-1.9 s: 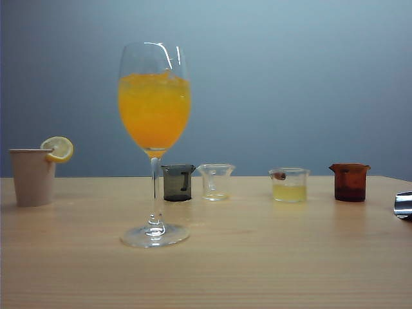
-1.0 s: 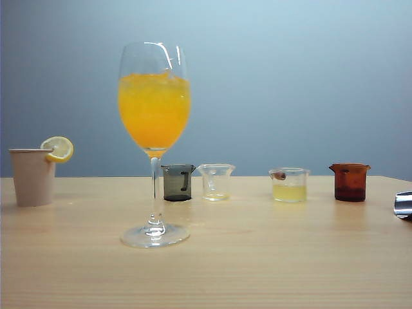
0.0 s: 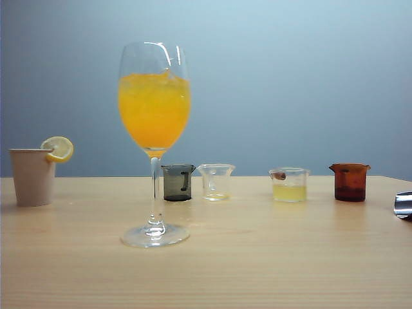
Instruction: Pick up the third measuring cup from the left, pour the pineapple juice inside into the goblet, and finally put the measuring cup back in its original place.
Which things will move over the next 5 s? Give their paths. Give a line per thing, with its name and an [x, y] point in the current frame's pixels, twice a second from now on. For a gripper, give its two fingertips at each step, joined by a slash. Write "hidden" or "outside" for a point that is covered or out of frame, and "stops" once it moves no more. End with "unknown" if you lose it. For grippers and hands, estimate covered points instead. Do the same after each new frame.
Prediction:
clear measuring cup with wooden handle: [289, 185] [289, 185] [289, 185] [289, 185] [289, 185] [289, 185] [289, 185] [288, 185] [287, 185] [284, 182] [280, 166]
robot's right gripper: outside [353, 30]/[356, 31] [325, 112]/[327, 112] [284, 166]/[320, 172] [274, 175]/[319, 181] [266, 183]/[309, 189] [260, 187]/[301, 192] [265, 186]/[305, 191] [260, 186]/[299, 191] [266, 186]/[293, 190] [262, 169]/[288, 173]

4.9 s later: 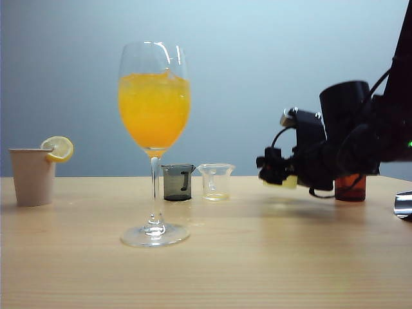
clear measuring cup with wooden handle: [280, 171] [279, 146] [278, 110] [279, 60] [242, 39] [213, 31] [203, 29] [196, 29] [190, 29] [186, 29] [185, 29]
robot's right gripper: [262, 177]/[288, 181] [262, 146]/[288, 151] [259, 113]/[285, 119] [255, 62]/[279, 73] [222, 39]/[250, 50] [195, 35]/[226, 41] [179, 34]/[211, 37] [176, 37]/[207, 34] [174, 38]/[202, 30] [172, 40]/[197, 26] [173, 42]/[196, 24]

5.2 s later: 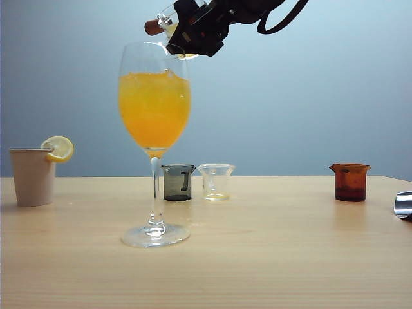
clear measuring cup with wooden handle: [185, 29] [183, 28] [177, 22] [176, 21] [176, 19] [176, 18] [176, 18] [175, 18] [175, 17] [173, 12] [168, 10]
robot's right gripper: [173, 42]/[196, 24] [173, 42]/[194, 21] [168, 38]/[187, 14] [169, 39]/[186, 12] [170, 38]/[185, 8] [171, 39]/[184, 7] [172, 40]/[183, 6] [174, 41]/[181, 4] [176, 43]/[179, 3] [176, 38]/outside [172, 36]/outside

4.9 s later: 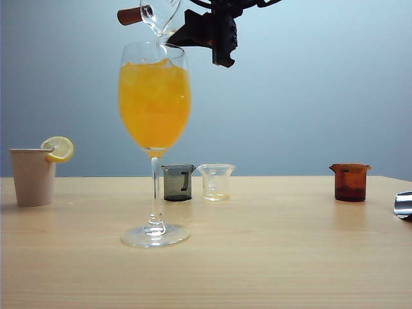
clear measuring cup with wooden handle: [167, 10] [170, 11] [166, 9] [164, 8] [195, 13] [232, 34] [266, 63] [271, 108] [274, 154] [265, 162] [268, 168]
robot's right gripper: [172, 36]/outside [170, 35]/outside [169, 34]/outside [168, 34]/outside [179, 35]/outside [237, 35]/[263, 15] [254, 61]/[284, 52] [250, 116]/[281, 111] [257, 157]/[288, 153] [246, 165]/[274, 162] [252, 172]/[280, 170]

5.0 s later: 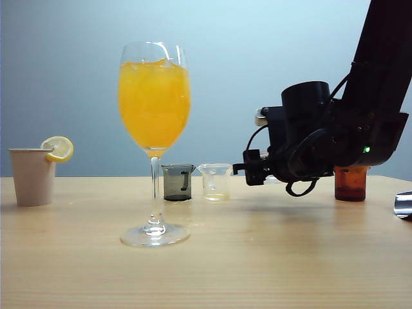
clear measuring cup with wooden handle: [268, 167] [266, 174] [267, 179] [267, 183] stops
robot's left gripper: outside outside outside outside outside outside outside outside outside [64, 42]/[64, 42] [67, 41]/[67, 41]
robot's right gripper: [251, 172]/[280, 170] [251, 179]/[278, 177] [249, 182]/[276, 181] [247, 187]/[279, 185] [247, 185]/[282, 183] [257, 179]/[292, 176] [290, 158]/[293, 158] [315, 82]/[318, 82] [367, 31]/[370, 32] [404, 11]/[407, 12] [406, 7]/[409, 8]

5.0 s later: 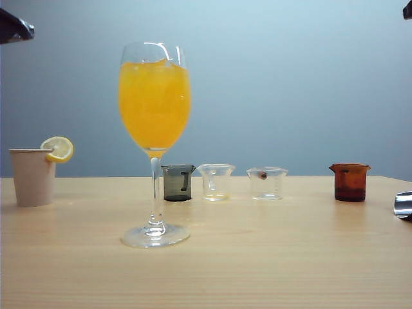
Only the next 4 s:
robot's left gripper: [66, 39]/[66, 39] outside outside outside stops
robot's right gripper: [406, 7]/[409, 8] [406, 7]/[409, 8] [406, 7]/[409, 8] [406, 7]/[409, 8] [406, 7]/[409, 8] outside outside stops

